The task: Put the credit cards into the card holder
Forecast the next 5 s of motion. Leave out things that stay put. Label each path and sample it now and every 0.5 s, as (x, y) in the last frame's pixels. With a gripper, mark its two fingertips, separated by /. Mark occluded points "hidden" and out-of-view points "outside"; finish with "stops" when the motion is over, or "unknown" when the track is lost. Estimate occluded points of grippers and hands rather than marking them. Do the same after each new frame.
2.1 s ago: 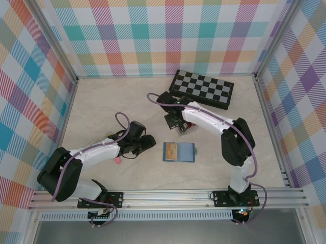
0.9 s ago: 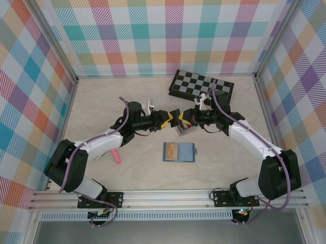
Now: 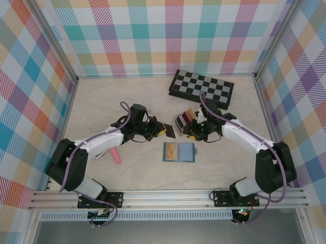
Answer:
black credit card: (169, 131) (174, 144) (175, 147) (175, 150) (177, 151) (181, 152) (184, 152) stops
red credit card: (187, 120) (187, 120) (187, 120) (187, 120) (187, 120) (187, 120) (187, 120) (187, 120) (187, 120) (184, 123) (181, 127)
clear plastic box of cards: (185, 123) (185, 123) (185, 123) (185, 123) (185, 123) (185, 123) (185, 123) (185, 123) (186, 123) (184, 125) (181, 128)
robot's left gripper: (166, 130)/(166, 130) (171, 142)/(171, 142) (174, 146)/(174, 146) (172, 151)/(172, 151) (176, 151)/(176, 151) (181, 152)/(182, 152) (176, 149)/(183, 148) (170, 126)/(177, 122) (172, 128)/(179, 124) (172, 129)/(175, 128) (168, 132)/(171, 131)
robot's right gripper: (183, 134)/(187, 136) (187, 148)/(190, 149) (191, 151)/(194, 152) (191, 151)/(193, 152) (191, 151)/(193, 152) (191, 151)/(193, 152) (192, 140)/(196, 141) (190, 121)/(195, 121) (190, 120)/(194, 121) (186, 123)/(190, 122) (182, 126)/(187, 124)

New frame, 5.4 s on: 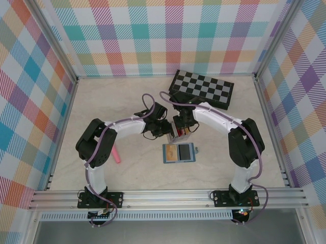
red credit card: (179, 130) (179, 130) (179, 130) (179, 130) (179, 129) (179, 127) (179, 123) (180, 117) (178, 115) stops
robot's left gripper: (168, 133)/(170, 131) (168, 133)/(170, 131) (168, 133)/(170, 131) (168, 133)/(170, 131) (168, 133)/(170, 131) (166, 132)/(172, 130) (163, 129)/(171, 123) (168, 122)/(173, 114) (175, 118)/(177, 111) (176, 113)/(177, 111) (177, 109)/(177, 109)
robot's right gripper: (180, 126)/(185, 124) (178, 128)/(184, 125) (181, 125)/(184, 124) (181, 125)/(182, 125) (184, 122)/(184, 122) (183, 123)/(183, 123) (182, 121)/(182, 121) (184, 114)/(184, 114) (181, 112)/(181, 112) (182, 113)/(183, 113) (182, 111)/(184, 114)

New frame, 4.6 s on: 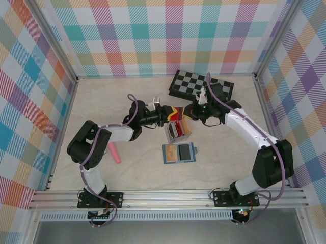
black credit card: (185, 152) (185, 152) (185, 152) (185, 152) (185, 152) (184, 152) (182, 151) (182, 150) (179, 151) (177, 153) (175, 154)
red credit card: (177, 114) (178, 114) (180, 115) (184, 132) (190, 149) (192, 150) (190, 148) (187, 146) (187, 145) stops
robot's left gripper: (176, 112)/(177, 111) (177, 109)/(177, 109) (176, 111)/(176, 108) (160, 131)/(167, 125) (156, 153)/(165, 151) (160, 155)/(167, 153) (162, 156)/(166, 154) (165, 156)/(169, 155) (164, 155)/(168, 154) (164, 154)/(168, 154) (161, 154)/(167, 153)
robot's right gripper: (183, 114)/(183, 114) (181, 111)/(184, 114) (181, 111)/(181, 111) (190, 130)/(190, 130) (193, 147)/(193, 147) (194, 148)/(194, 148) (192, 147)/(192, 147) (190, 145)/(190, 145) (188, 144)/(188, 144) (190, 147)/(190, 147) (189, 142)/(189, 142)

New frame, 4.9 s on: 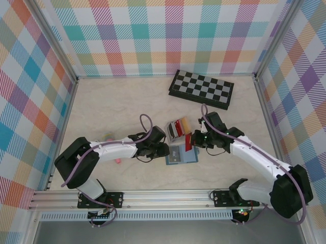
red credit card: (188, 142) (183, 151) (180, 152) (179, 152) (179, 153) stops
robot's left gripper: (161, 154)/(167, 152) (163, 155)/(169, 154) (164, 155)/(169, 154) (165, 155)/(168, 154) (165, 155)/(169, 154) stops
robot's right gripper: (191, 141)/(191, 141) (186, 149)/(186, 149) (184, 152)/(184, 152) (183, 152)/(183, 152) (184, 154)/(184, 154) (184, 153)/(184, 153) (180, 154)/(180, 154) (181, 152)/(183, 153) stops

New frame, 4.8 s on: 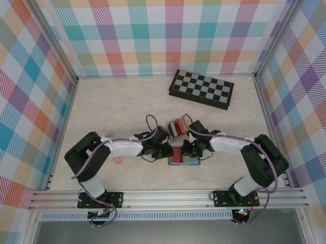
robot's left gripper: (168, 155)/(172, 154) (161, 150)/(168, 148) (160, 132)/(167, 128) (163, 134)/(169, 131) stops
robot's right gripper: (181, 154)/(182, 155) (187, 134)/(194, 134) (185, 124)/(194, 124) (183, 123)/(191, 122) (182, 124)/(191, 123) (185, 122)/(193, 120) (184, 123)/(192, 121) (184, 122)/(192, 120) (186, 121)/(190, 120) (187, 119)/(189, 119) (185, 118)/(185, 118)

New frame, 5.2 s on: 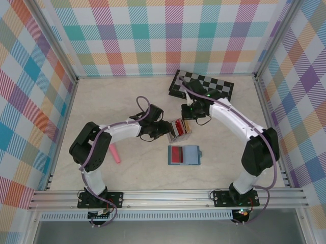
gold credit card: (185, 124) (183, 118) (182, 119) (179, 124) (177, 144) (178, 149) (180, 152) (182, 153) (184, 153) stops
robot's left gripper: (163, 134)/(170, 130) (168, 127)/(175, 121) (177, 121)/(179, 118) (176, 121)/(176, 121) (174, 143)/(174, 143) (175, 150)/(175, 150) (177, 151)/(177, 151) (179, 151)/(179, 151) (181, 153)/(181, 153) (180, 154)/(180, 154) (183, 154)/(183, 154)
robot's right gripper: (186, 116)/(186, 116) (187, 116)/(187, 116) (184, 116)/(184, 116) (186, 121)/(189, 124) (187, 147)/(191, 149) (197, 149)/(200, 150) (200, 152)/(203, 153) stops

